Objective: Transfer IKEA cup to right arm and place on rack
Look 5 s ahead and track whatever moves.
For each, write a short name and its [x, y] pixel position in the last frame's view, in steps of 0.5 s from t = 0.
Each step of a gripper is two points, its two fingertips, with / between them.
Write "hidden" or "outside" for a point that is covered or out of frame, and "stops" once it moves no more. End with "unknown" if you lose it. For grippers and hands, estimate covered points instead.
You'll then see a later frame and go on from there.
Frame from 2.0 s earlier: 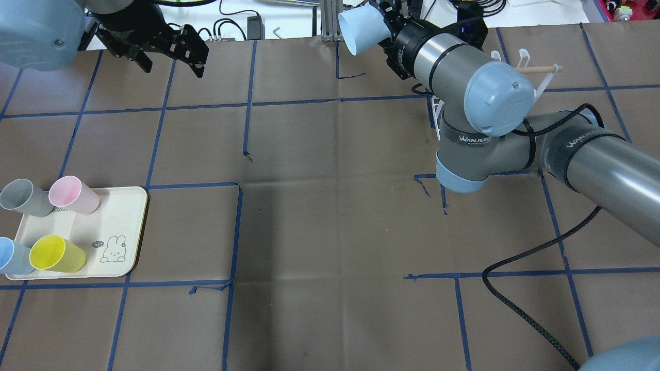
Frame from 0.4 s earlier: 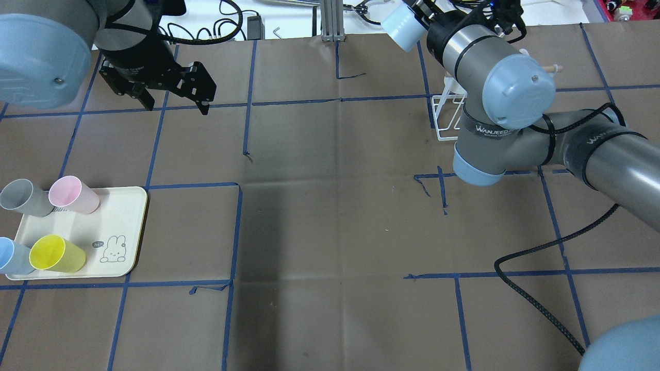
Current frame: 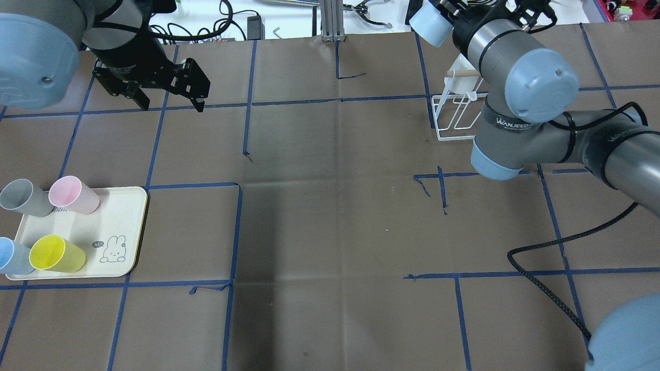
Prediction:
light blue cup: [434, 21] [464, 19] [494, 19] [524, 19] [542, 20] [551, 22] [551, 23] [549, 23] [546, 25] [543, 26] [542, 28]
robot's right gripper: outside/[458, 12] outside/[490, 5] outside/[521, 2] outside outside/[572, 0] outside/[581, 3] outside/[580, 4] outside/[580, 5] [543, 3]/[572, 12] [540, 5]/[569, 13] [536, 10]/[564, 18]

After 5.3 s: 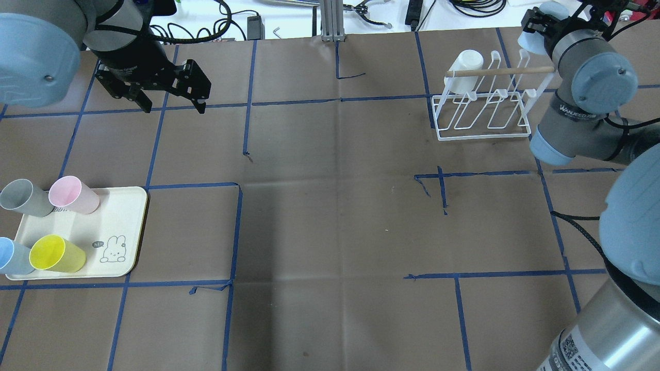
light blue cup: [541, 29] [540, 32] [539, 34] [539, 35] [538, 37] [536, 40] [534, 42] [527, 52] [519, 65] stops
robot's right gripper: [535, 11]/[563, 19] [534, 14]/[562, 21] [533, 16]/[561, 24] [532, 18]/[560, 25] [531, 20]/[558, 28] [530, 22]/[557, 30] [528, 26]/[554, 34] [528, 26]/[554, 34] [524, 25]/[561, 36] [526, 19]/[564, 30] [536, 1]/[577, 14]

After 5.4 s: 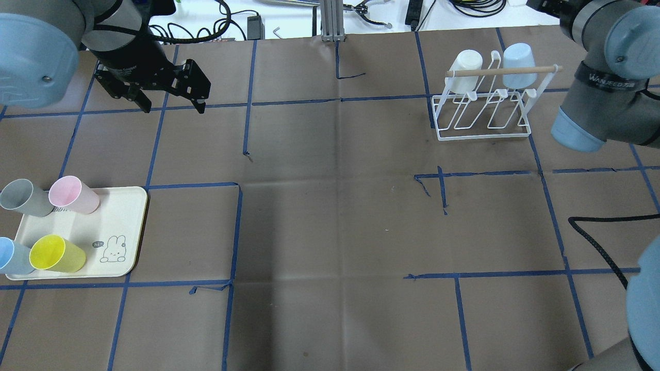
robot's right gripper: outside/[582, 10] [529, 16]/[572, 29] [516, 28]/[559, 40] [504, 40]/[548, 52] [482, 57]/[527, 67] [469, 66]/[514, 75] [458, 90]/[504, 97] [447, 102]/[494, 108] [444, 112]/[495, 117] [450, 122]/[504, 127] [452, 128]/[507, 133]

